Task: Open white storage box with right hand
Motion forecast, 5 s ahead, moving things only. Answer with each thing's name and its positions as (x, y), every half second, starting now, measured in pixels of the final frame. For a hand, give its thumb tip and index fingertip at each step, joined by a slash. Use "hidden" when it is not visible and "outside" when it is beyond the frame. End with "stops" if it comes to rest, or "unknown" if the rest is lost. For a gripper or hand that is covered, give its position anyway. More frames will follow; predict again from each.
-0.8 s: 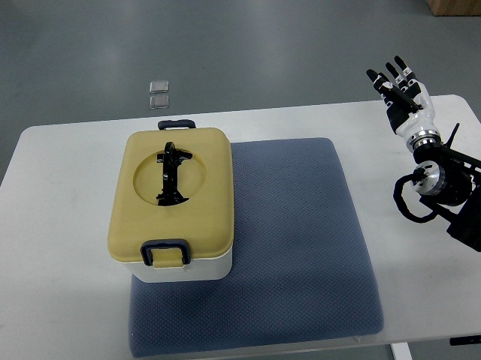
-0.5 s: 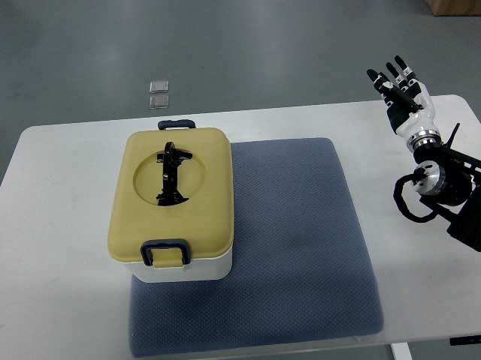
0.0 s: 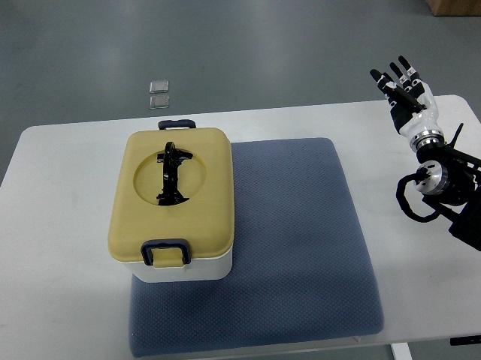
yellow box lid with black handle: (172, 193) (172, 193) (172, 193) (172, 193) (172, 193) (172, 193) (172, 193) (174, 194) (178, 188) (176, 137) (237, 134)
white and black robot hand: (383, 84)/(373, 72) (385, 85)/(374, 74) (335, 76)/(329, 43) (284, 69)/(276, 13) (240, 120)/(193, 82) (201, 177)/(124, 174) (195, 179)/(152, 186) (185, 173)/(167, 182) (180, 161)/(156, 170) (202, 95)/(174, 94) (266, 98)/(241, 94)

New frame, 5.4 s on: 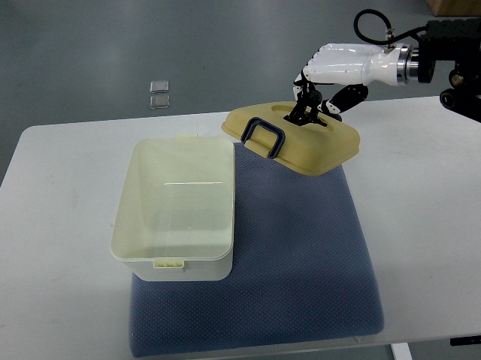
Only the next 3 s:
yellow box lid with black handle: (294, 137) (305, 173) (301, 185) (296, 196) stops
white and black robot hand: (322, 109)/(301, 102) (334, 148)/(312, 139) (322, 165)/(297, 157) (310, 182)/(282, 175) (309, 177)/(269, 133) (317, 129)/(308, 89) (336, 93)/(352, 74)

